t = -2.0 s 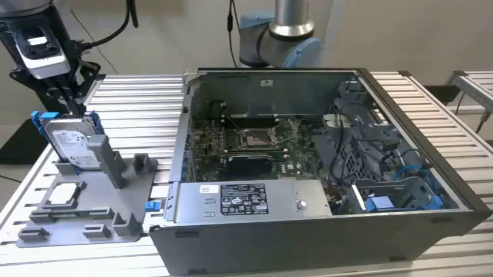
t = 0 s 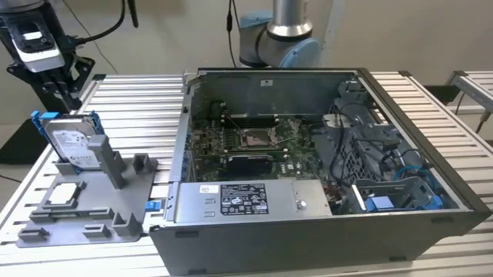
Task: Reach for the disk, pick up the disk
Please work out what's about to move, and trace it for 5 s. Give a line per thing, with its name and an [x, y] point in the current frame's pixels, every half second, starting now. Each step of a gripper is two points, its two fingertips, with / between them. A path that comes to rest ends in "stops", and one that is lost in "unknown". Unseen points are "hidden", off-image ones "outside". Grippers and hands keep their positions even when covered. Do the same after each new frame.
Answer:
gripper: [77, 108]/[77, 108] [63, 109]/[63, 109] [54, 110]/[54, 110] [48, 110]/[48, 110] stops

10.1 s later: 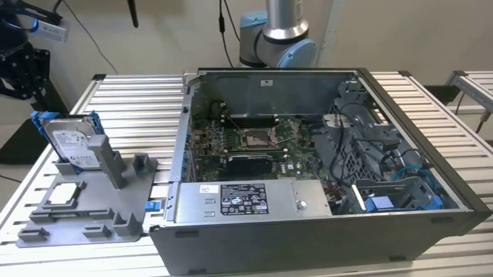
gripper: [45, 111]/[45, 111] [45, 111]/[45, 111] [45, 111]/[45, 111] [54, 92]/[28, 121] [56, 94]/[30, 123] [59, 98]/[35, 127] [62, 101]/[39, 130] [64, 105]/[42, 134] [66, 109]/[45, 137] [68, 112]/[47, 141] [70, 115]/[50, 144]

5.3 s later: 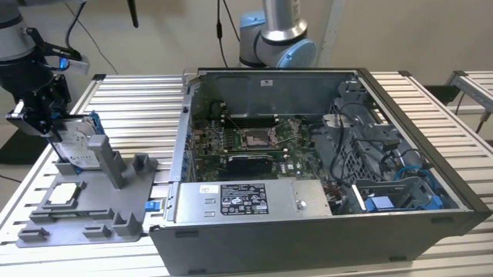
gripper: [71, 117]/[52, 146] [74, 120]/[56, 149] [76, 123]/[58, 152] [77, 124]/[60, 153] [74, 138]/[69, 145] [72, 143]/[72, 143] [72, 142]/[72, 142] stops

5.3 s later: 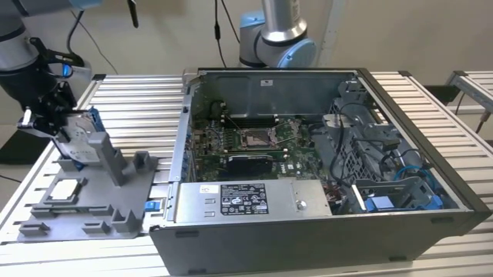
hard disk in blue caddy: [75, 138] [74, 137] [73, 136] [72, 133] [71, 130] [70, 126] [69, 122] [68, 118] [66, 113] stops
gripper: [70, 138]/[70, 138] [68, 139]/[68, 139] [67, 137]/[67, 137] [66, 135]/[66, 135] [63, 131]/[63, 131] [61, 127]/[61, 127] [60, 122]/[60, 122] [56, 118]/[56, 118] [53, 112]/[53, 112] stops

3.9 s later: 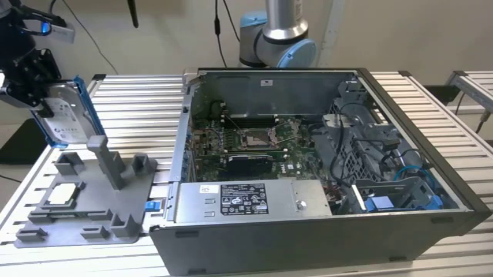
hard disk in blue caddy: [66, 114] [66, 112] [65, 110] [64, 108] [62, 103] [58, 95] [55, 89] [51, 83] [48, 77] [45, 71] [42, 64]
gripper: [54, 113]/[54, 113] [52, 111]/[52, 111] [52, 111]/[52, 111] [51, 108]/[51, 108] [46, 101]/[46, 101] [43, 95]/[43, 95] [39, 90]/[39, 90] [36, 85]/[36, 85] [32, 79]/[32, 79] [29, 73]/[29, 73] [25, 67]/[25, 67]

